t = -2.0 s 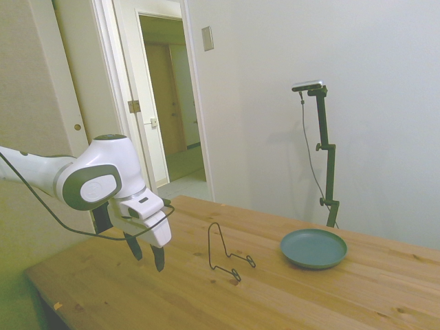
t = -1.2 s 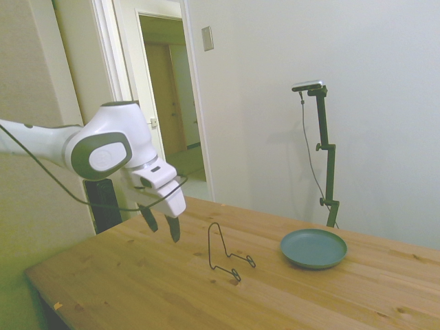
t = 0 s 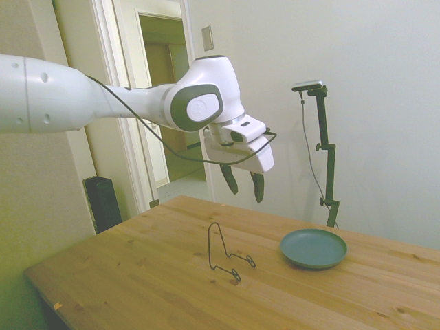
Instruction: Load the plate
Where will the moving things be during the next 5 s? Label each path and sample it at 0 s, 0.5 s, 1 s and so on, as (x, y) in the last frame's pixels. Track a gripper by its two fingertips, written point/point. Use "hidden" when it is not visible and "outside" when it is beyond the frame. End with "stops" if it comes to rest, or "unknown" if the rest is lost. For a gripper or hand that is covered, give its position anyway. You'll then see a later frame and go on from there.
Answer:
gripper: (259, 199)/(237, 191) (281, 208)/(260, 201) (291, 224)/(270, 217) (297, 233)/(277, 226) (293, 238)/(273, 231) (291, 239)/(272, 234) (292, 243)/(273, 238) (296, 244)/(277, 239) (297, 245)/(281, 241) (293, 245)/(286, 243) (292, 242)/(291, 242)

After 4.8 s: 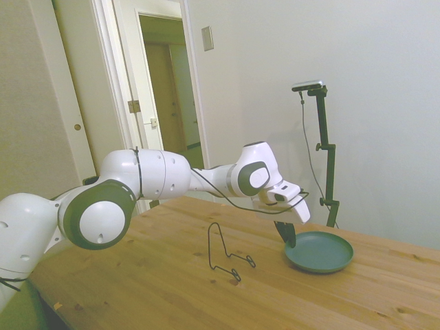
teal plate: (319, 252) (318, 255) (314, 250) (285, 231) (260, 227) (247, 225) (238, 225) (231, 225) (228, 226) (225, 226) (223, 225)
gripper: (293, 243)/(288, 242) (291, 243)/(291, 243) (287, 229)/(287, 229) (259, 206)/(259, 206) (231, 198)/(231, 198) (225, 195)/(225, 195) (216, 195)/(216, 195) (210, 195)/(210, 195) (207, 198)/(207, 198) (205, 201)/(205, 201) (201, 197)/(201, 197)

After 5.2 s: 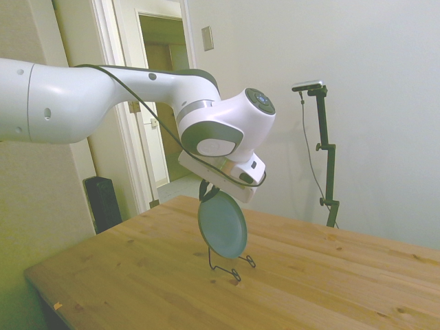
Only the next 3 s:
teal plate: (223, 225) (216, 229) (217, 230) (218, 232) (219, 234) (222, 237) (224, 240)
gripper: (203, 199)/(203, 199) (197, 204)/(197, 204) (199, 205)/(199, 205) (200, 206)/(200, 206) (202, 208)/(202, 208) (204, 211)/(204, 211) (204, 214)/(204, 214)

